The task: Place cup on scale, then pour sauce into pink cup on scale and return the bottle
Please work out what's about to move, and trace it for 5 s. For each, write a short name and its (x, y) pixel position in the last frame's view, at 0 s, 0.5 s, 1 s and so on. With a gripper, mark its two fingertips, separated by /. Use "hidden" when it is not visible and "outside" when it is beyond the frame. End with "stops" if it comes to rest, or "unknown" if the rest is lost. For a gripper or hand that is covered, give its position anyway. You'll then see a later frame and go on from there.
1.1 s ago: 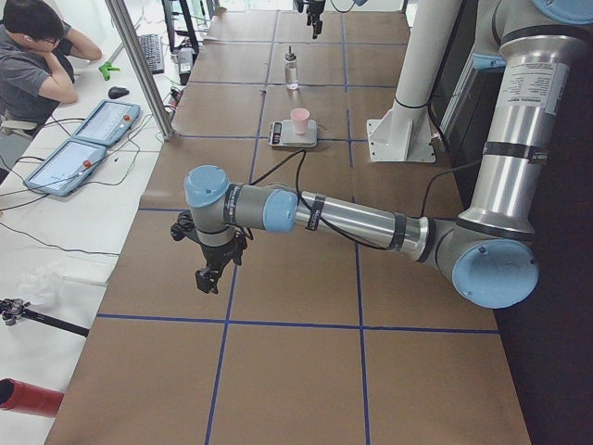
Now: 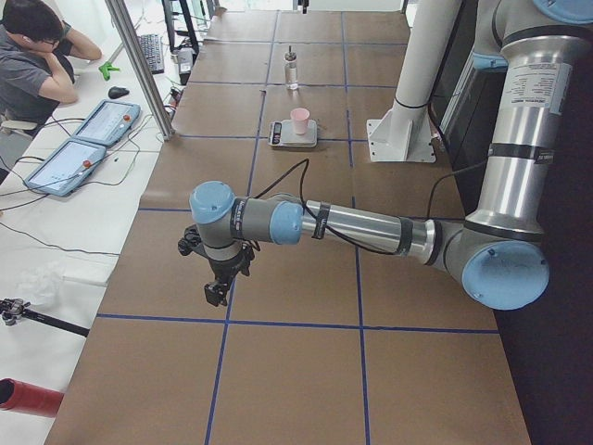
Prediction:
robot's left gripper: (225, 303)/(245, 277) (238, 320)/(257, 292) (243, 337)/(263, 307) (245, 339)/(264, 309) (242, 336)/(262, 306) (242, 335)/(259, 303) (241, 324)/(254, 291) (243, 320)/(254, 287) (246, 322)/(253, 288) (245, 326)/(251, 291) (247, 333)/(252, 298)
robot's right gripper: (306, 16)/(302, 8) (303, 15)/(299, 6) (303, 13)/(300, 7) (298, 8)/(296, 1) stops

